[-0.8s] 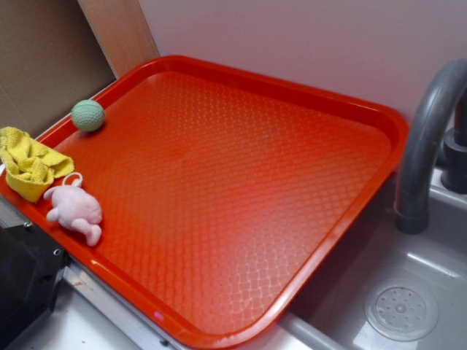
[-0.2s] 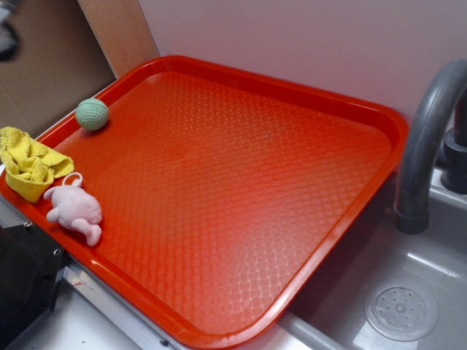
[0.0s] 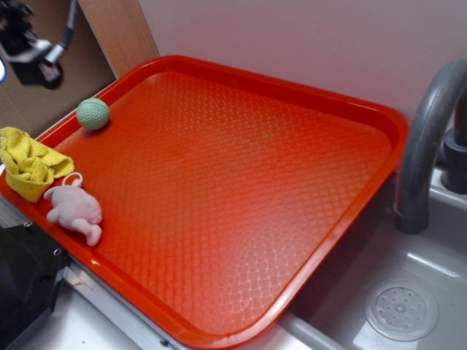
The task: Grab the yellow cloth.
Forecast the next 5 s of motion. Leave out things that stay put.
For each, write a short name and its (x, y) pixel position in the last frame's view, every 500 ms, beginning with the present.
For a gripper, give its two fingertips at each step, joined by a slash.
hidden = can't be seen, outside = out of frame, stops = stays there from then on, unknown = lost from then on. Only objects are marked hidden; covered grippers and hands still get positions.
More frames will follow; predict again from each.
yellow cloth: (32, 165) (32, 166) (32, 169) (32, 173) (39, 173) (39, 173) (39, 173) (39, 175) (41, 175) (43, 174) (43, 157)
robot's right gripper: outside/(41, 76) (38, 161)/(85, 159) (39, 172)/(71, 173) (46, 170)/(62, 171) (67, 105)/(75, 110) (65, 61)/(76, 70) (24, 124)/(56, 134) (17, 171)/(52, 183) (26, 183)/(56, 196) (33, 184)/(56, 195) (41, 164)/(54, 171)

